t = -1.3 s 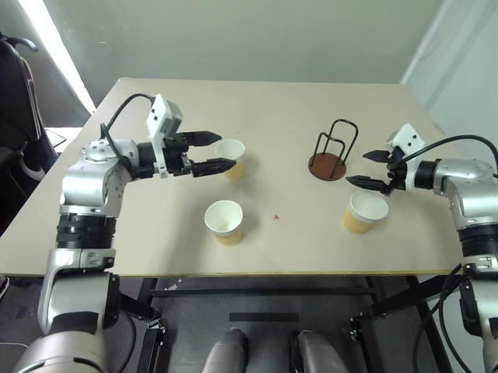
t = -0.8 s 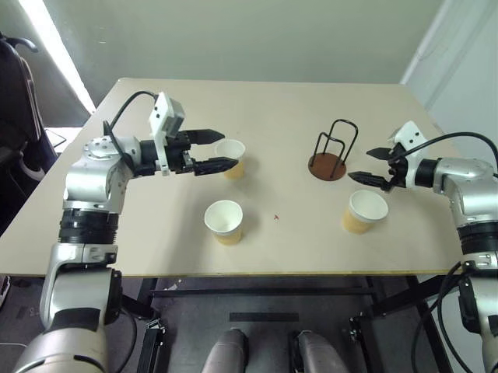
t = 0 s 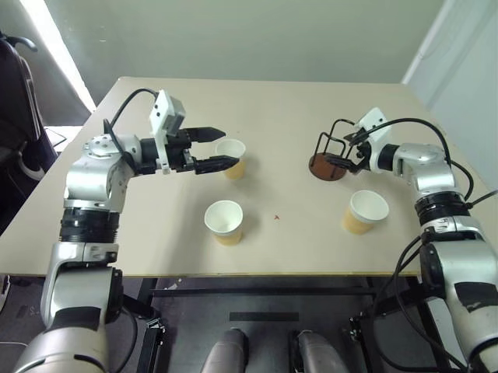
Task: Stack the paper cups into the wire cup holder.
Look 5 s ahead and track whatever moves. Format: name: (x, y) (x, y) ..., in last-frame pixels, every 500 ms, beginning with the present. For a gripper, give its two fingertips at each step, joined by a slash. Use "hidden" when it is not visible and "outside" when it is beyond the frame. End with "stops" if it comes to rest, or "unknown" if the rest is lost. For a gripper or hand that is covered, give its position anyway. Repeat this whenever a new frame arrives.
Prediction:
black wire cup holder with wooden base: (331, 152) (322, 160) (312, 167) (302, 177) (297, 193) (296, 200) (297, 206) stops
left gripper: (226, 134)/(240, 160) (228, 138)/(238, 166) (230, 142)/(236, 173) (230, 149)/(231, 183) (226, 164)/(223, 200) (224, 169)/(221, 205) (225, 171)/(220, 207) (225, 170)/(221, 207) (227, 164)/(224, 200) (234, 160)/(231, 196) (236, 159)/(233, 196)
right gripper: (343, 138)/(324, 158) (333, 149)/(321, 163) (323, 160)/(317, 169) (313, 173)/(312, 178) (309, 189)/(308, 194) (308, 195)/(307, 200) (308, 200)/(307, 211) (316, 188)/(312, 217) (335, 168)/(326, 204) (353, 183)/(348, 220) (363, 204)/(363, 230)

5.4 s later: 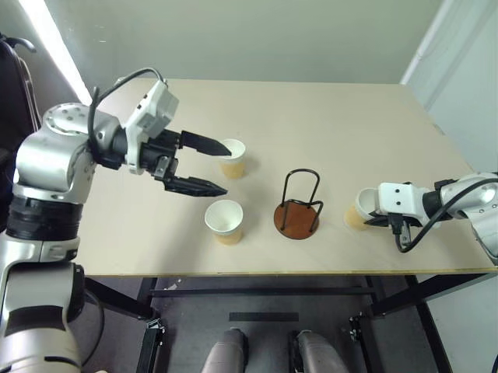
white and tan paper cup: (366, 208) (356, 178) (342, 155) (327, 169) (310, 187) (300, 202) stops
left gripper: (232, 154)/(228, 192) (230, 142)/(227, 180) (228, 133)/(226, 171) (225, 130)/(222, 169) (223, 128)/(220, 167) (223, 129)/(220, 167) (224, 132)/(222, 169) (225, 135)/(223, 170) (225, 149)/(223, 181) (226, 159)/(227, 181) (231, 164)/(234, 172)
right gripper: (367, 214)/(363, 223) (362, 185)/(354, 195) (351, 161)/(341, 173) (334, 175)/(327, 187) (317, 177)/(314, 199) (305, 154)/(305, 191) (305, 137)/(302, 177) (306, 120)/(300, 162) (305, 125)/(301, 166) (308, 124)/(303, 166) (316, 129)/(312, 170)

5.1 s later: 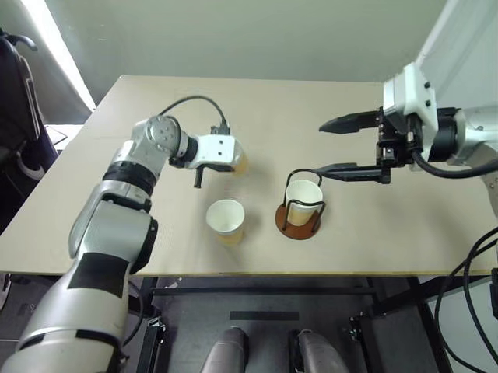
white and tan paper cup: (300, 202) (300, 202) (302, 202) (305, 203) (308, 203) stops
white and tan paper cup: (230, 155) (279, 96) (281, 124) (283, 152) (302, 155) (311, 155) (309, 164) (307, 174) (311, 185) (313, 194) (310, 197)
left gripper: (232, 164)/(235, 169) (274, 108)/(281, 117) (274, 132)/(281, 143) (275, 157)/(280, 170) (292, 158)/(298, 173) (301, 159)/(306, 174) (297, 168)/(302, 182) (298, 174)/(300, 190) (307, 179)/(301, 195) (319, 161)/(308, 187) (298, 113)/(290, 152)
right gripper: (318, 130)/(314, 171) (335, 145)/(331, 184) (346, 138)/(342, 179) (357, 131)/(352, 173) (360, 132)/(354, 174) (362, 134)/(356, 175) (362, 137)/(355, 178) (361, 138)/(354, 179) (360, 139)/(353, 180) (359, 140)/(351, 181) (343, 141)/(338, 185)

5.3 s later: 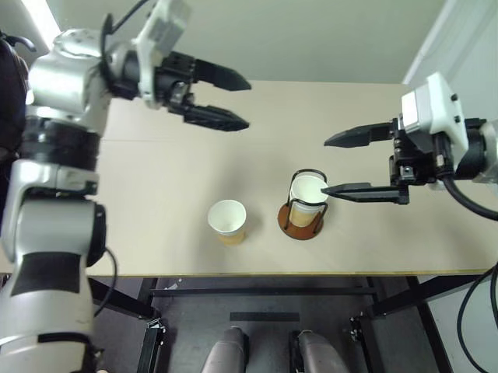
white and tan paper cup: (306, 204) (301, 204) (300, 204) (296, 204) stops
white and tan paper cup: (308, 197) (303, 197) (302, 198) (297, 198) stops
white and tan paper cup: (227, 221) (224, 221) (223, 222) (218, 222) (218, 222) (221, 222) (230, 212) (244, 166) (278, 162) (312, 157) (314, 166)
left gripper: (252, 88)/(250, 125) (193, 138)/(193, 173) (174, 160)/(172, 195) (172, 162)/(171, 197) (175, 164)/(173, 200) (180, 166)/(177, 202) (183, 167)/(180, 202) (185, 168)/(182, 203) (202, 162)/(197, 198) (219, 157)/(212, 194) (224, 159)/(217, 195)
right gripper: (324, 144)/(320, 190) (289, 168)/(291, 210) (261, 185)/(269, 224) (235, 198)/(243, 233) (228, 206)/(239, 240) (225, 220)/(234, 243) (233, 218)/(235, 226) (250, 175)/(247, 183) (285, 170)/(281, 180) (321, 166)/(316, 177) (321, 175)/(318, 186)

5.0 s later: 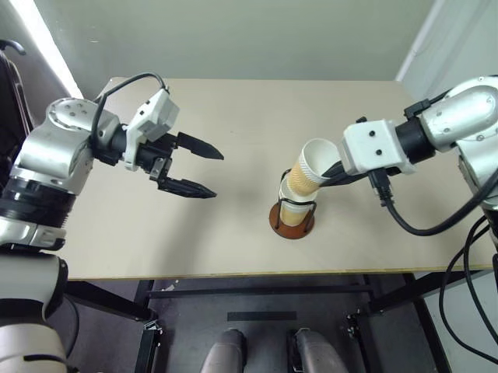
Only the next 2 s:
white and tan paper cup: (314, 166) (314, 178) (302, 196) stops
left gripper: (224, 159)/(217, 195) (224, 159)/(217, 195) (223, 161)/(216, 197) (222, 142)/(226, 172) (221, 129)/(233, 155)
right gripper: (321, 175)/(318, 186) (319, 182)/(319, 197) (293, 169)/(304, 208) (336, 135)/(327, 155) (366, 125)/(347, 131)

